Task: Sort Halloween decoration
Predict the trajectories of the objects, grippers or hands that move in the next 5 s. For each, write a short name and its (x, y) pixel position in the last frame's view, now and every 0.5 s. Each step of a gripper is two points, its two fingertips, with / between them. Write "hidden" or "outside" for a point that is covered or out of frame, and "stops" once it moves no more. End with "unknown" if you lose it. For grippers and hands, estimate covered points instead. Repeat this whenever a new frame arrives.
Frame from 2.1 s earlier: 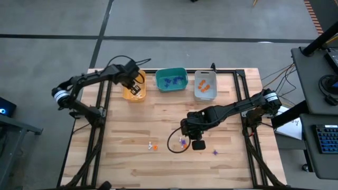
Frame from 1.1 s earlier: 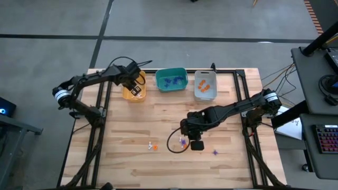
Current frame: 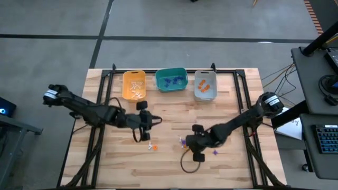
orange toy pumpkin: (185, 146) (185, 146) (185, 146) (185, 146) (185, 146) (184, 146) (184, 145) (184, 142) (186, 112) hidden hidden
robot's right gripper: (190, 146)/(190, 144) (186, 148)/(186, 146) (185, 148)/(186, 141) (186, 149)/(187, 142) (185, 149)/(186, 142) (185, 147)/(186, 144) (185, 146)/(186, 144) (185, 145)/(185, 143) (185, 114)/(186, 112) (200, 81)/(202, 79) (206, 84)/(208, 83)

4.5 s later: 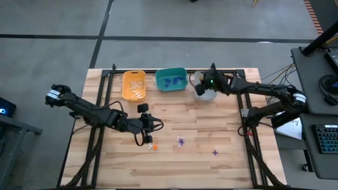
robot's left gripper: (161, 121)/(161, 123) (161, 121)/(161, 123) (155, 124)/(155, 127) (146, 136)/(146, 139) (144, 144)/(145, 146) (148, 140)/(150, 141) (150, 141)/(151, 142) (149, 141)/(151, 143) (150, 142)/(150, 142) (148, 139)/(148, 139) (144, 123)/(144, 123)
robot's right gripper: (200, 81)/(202, 79) (206, 84)/(208, 83) (202, 87)/(206, 85) (198, 94)/(201, 91) (195, 103)/(197, 101) stops

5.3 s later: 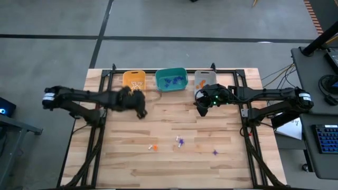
purple toy spider: (181, 141) (181, 141) (181, 141) (181, 141) (181, 141) (181, 141) (181, 141) (181, 140) (181, 139) (182, 137) (184, 135)
robot's left gripper: (141, 101)/(141, 101) (134, 81)/(134, 81) (135, 81)/(135, 81) (134, 79)/(137, 81) (142, 79)/(144, 82) (149, 101)/(151, 105) (152, 111)/(154, 116) stops
robot's right gripper: (194, 104)/(196, 101) (194, 103)/(196, 100) (194, 103)/(196, 100) (194, 104)/(196, 101) (187, 116)/(189, 113) (187, 136)/(187, 131) (182, 143)/(182, 138) (181, 143)/(182, 138) (181, 139)/(181, 139) (185, 138)/(185, 137) (185, 132)/(185, 132)

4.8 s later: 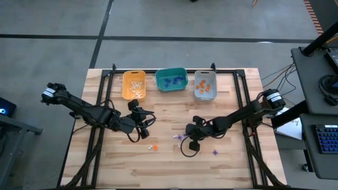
purple toy spider: (184, 135) hidden hidden hidden hidden (169, 81) stops
robot's left gripper: (154, 113)/(156, 117) (152, 109)/(154, 113) (152, 108)/(154, 113) (151, 108)/(153, 113) (151, 108)/(152, 113) (149, 112)/(150, 116) (147, 128)/(147, 132) (144, 141)/(144, 145) (149, 144)/(149, 148) stops
robot's right gripper: (186, 135)/(186, 135) (182, 121)/(182, 121) (173, 92)/(173, 92) (175, 77)/(175, 77) (174, 76)/(174, 76) (170, 80)/(171, 79) (175, 100)/(175, 100) (186, 116)/(186, 116) (193, 121)/(193, 121) stops

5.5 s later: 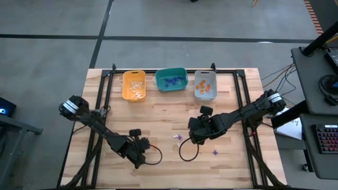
robot's right gripper: (196, 123)/(196, 122) (195, 123)/(196, 123) (195, 123)/(196, 123) (196, 123)/(196, 123) (196, 123)/(196, 123) (209, 145)/(209, 144) (219, 148)/(219, 147) (216, 145)/(216, 144) (213, 146)/(214, 145) (217, 155)/(218, 153) (217, 152)/(220, 147)

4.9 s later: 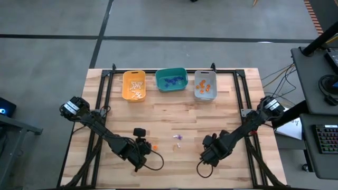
purple toy spider: hidden (196, 138) (189, 132) (181, 126) stops
robot's right gripper: (217, 153)/(220, 147) (217, 154)/(220, 149) (215, 152)/(216, 150) (214, 150)/(214, 150) (211, 145)/(211, 145) (207, 138)/(207, 138) (207, 139)/(207, 139) (202, 141)/(202, 141) (191, 138)/(191, 138) (181, 134)/(181, 134) (179, 135)/(180, 133)

